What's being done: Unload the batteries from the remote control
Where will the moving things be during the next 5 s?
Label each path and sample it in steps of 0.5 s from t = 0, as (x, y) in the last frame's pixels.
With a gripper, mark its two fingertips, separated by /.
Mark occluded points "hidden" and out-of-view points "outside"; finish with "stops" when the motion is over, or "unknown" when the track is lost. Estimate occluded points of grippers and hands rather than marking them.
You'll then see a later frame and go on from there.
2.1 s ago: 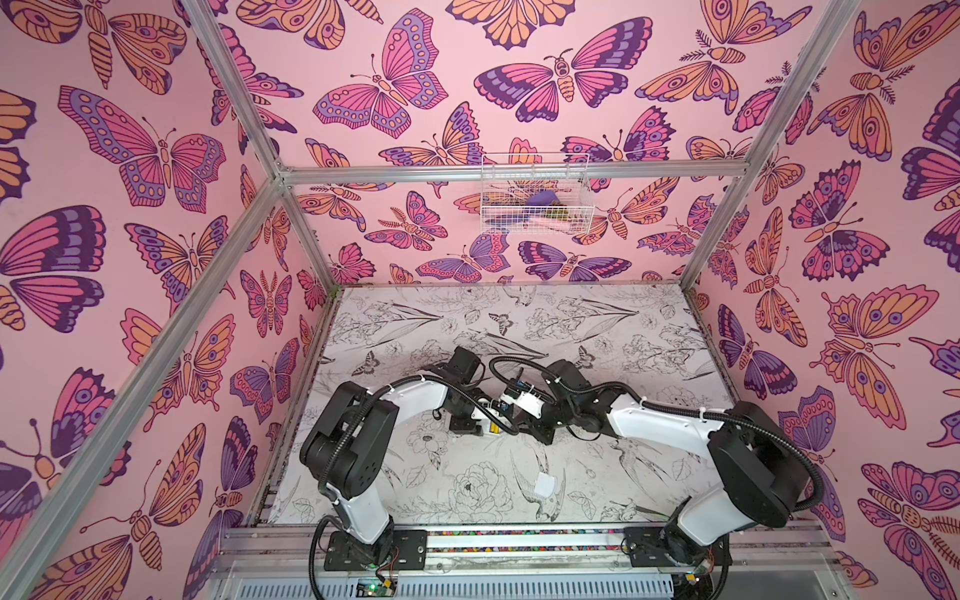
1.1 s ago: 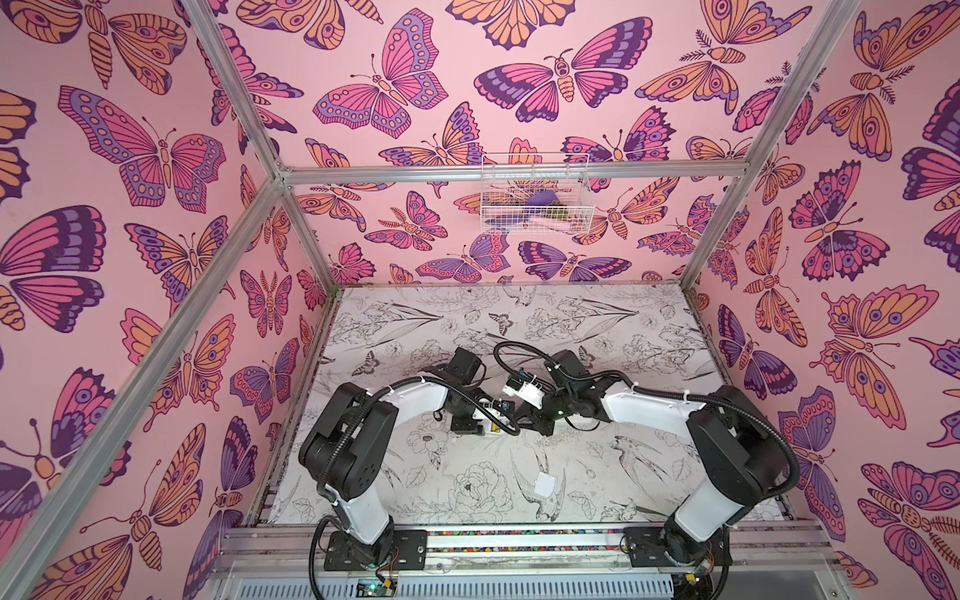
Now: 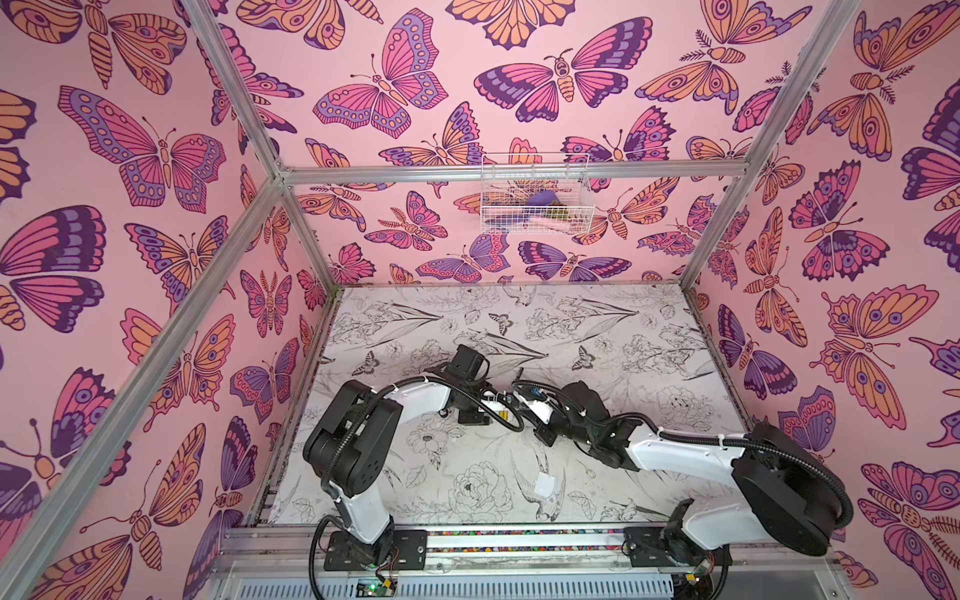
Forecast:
white remote control: (483, 412) (480, 406) (480, 376) (482, 370) (482, 362) (483, 354) (465, 367) (436, 392) (438, 410) (446, 420) (454, 427)
yellow battery: (506, 414) (499, 406) (499, 375) (502, 375) (509, 394) (515, 414) (515, 431) (511, 447) (509, 453) (510, 447) (511, 442)
yellow battery: (502, 414) (496, 406) (496, 375) (499, 375) (501, 367) (502, 360) (483, 364) (452, 376) hidden hidden hidden
left gripper: (487, 423)/(489, 405) (485, 421)/(487, 400) (482, 386)/(485, 368) (482, 381)/(489, 361) (483, 373)/(490, 353) (485, 365)/(492, 345) (469, 377)/(469, 359) (441, 402)/(432, 387) (447, 414)/(432, 405) (458, 419)/(438, 415) (466, 423)/(445, 420)
right gripper: (513, 411)/(521, 421) (536, 402)/(542, 414) (538, 381)/(544, 392) (524, 348)/(530, 360) (534, 351)/(541, 361) (545, 353)/(552, 361) (538, 386)/(545, 393) (521, 438)/(527, 444) (515, 446)/(522, 452) (517, 433)/(526, 440) (515, 422)/(524, 429)

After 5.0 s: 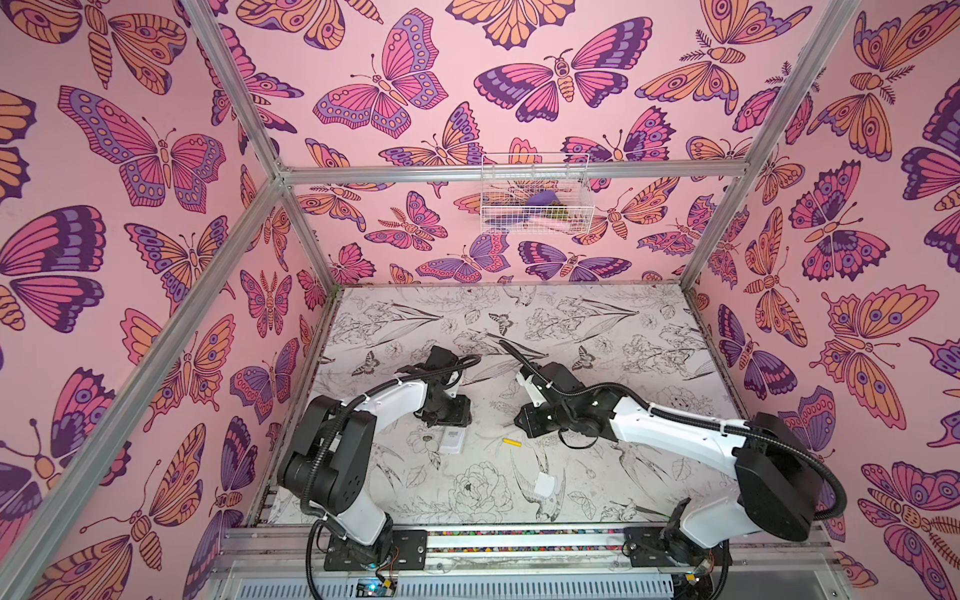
left gripper: (466, 423)/(446, 420) (470, 407)/(446, 404) (450, 394)/(430, 383) (438, 416)/(432, 400) (430, 434)/(430, 416) (426, 435)/(427, 418) stops
right gripper: (514, 421)/(523, 429) (498, 406)/(505, 415) (469, 402)/(476, 410) (463, 402)/(469, 408) (462, 398)/(468, 404) (458, 404)/(464, 410) (453, 413)/(459, 419) (449, 418)/(455, 424) stops

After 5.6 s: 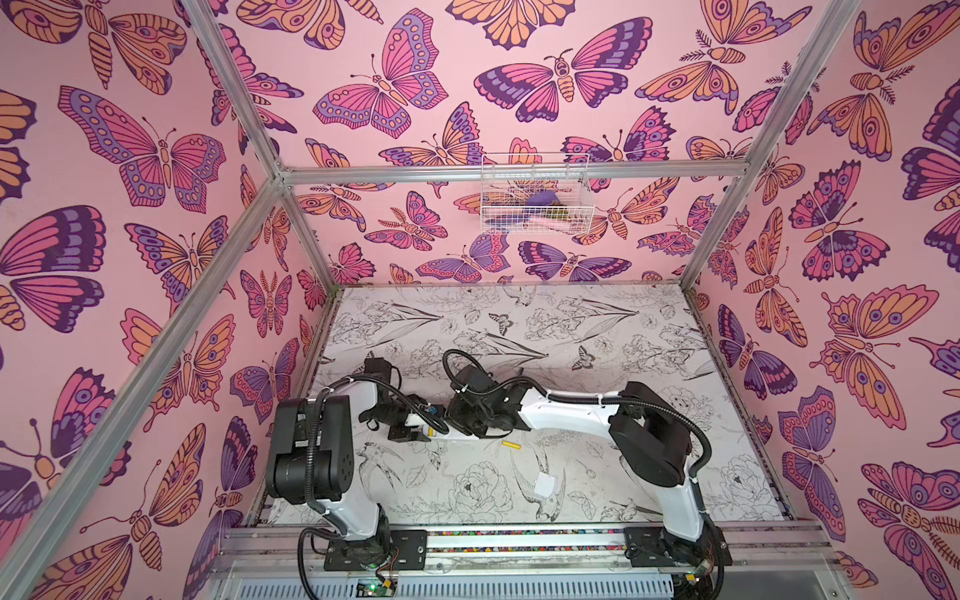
yellow battery: (430, 432) (429, 430) hidden hidden (430, 423) (430, 420) (437, 414) (458, 390) (480, 395) (495, 401) (499, 409)
left gripper: (425, 439)/(425, 424) (425, 439)/(425, 424) (429, 442)/(429, 427) (430, 439)/(428, 425) (432, 436)/(428, 423) (430, 427)/(426, 418) (432, 420)/(430, 411) (456, 394)/(453, 387) (478, 399)/(480, 390) (491, 406)/(498, 395) (494, 415)/(501, 403)
right gripper: (442, 420)/(449, 426) (444, 420)/(450, 426) (447, 420)/(453, 426) (446, 419)/(452, 425) (446, 417)/(452, 423) (444, 415)/(450, 421) (449, 412)/(454, 418) (504, 397)/(511, 405) (535, 392)/(540, 401) (556, 386)/(559, 396) (562, 379)/(564, 390)

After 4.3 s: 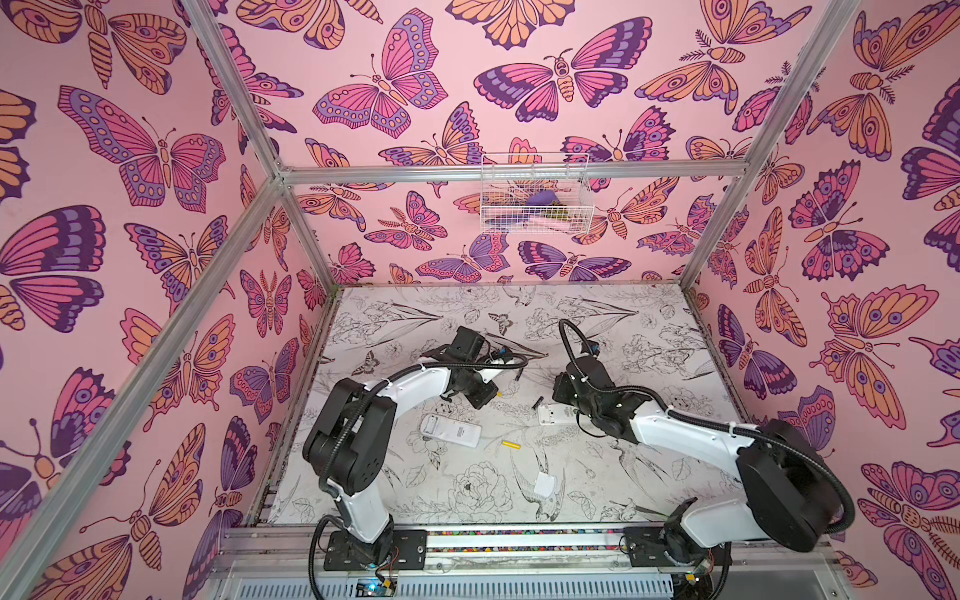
left gripper: (490, 402)/(497, 391) (493, 412)/(500, 400) (475, 409)/(487, 393) (442, 402)/(454, 379) (428, 413)/(436, 388) (422, 414)/(428, 388) (420, 405)/(425, 381) stops
right gripper: (554, 388)/(557, 399) (560, 382)/(562, 393) (555, 373)/(556, 385) (548, 368)/(548, 380) (549, 377)/(549, 390) (562, 366)/(564, 382) (595, 369)/(597, 387) (631, 372)/(630, 390) stops

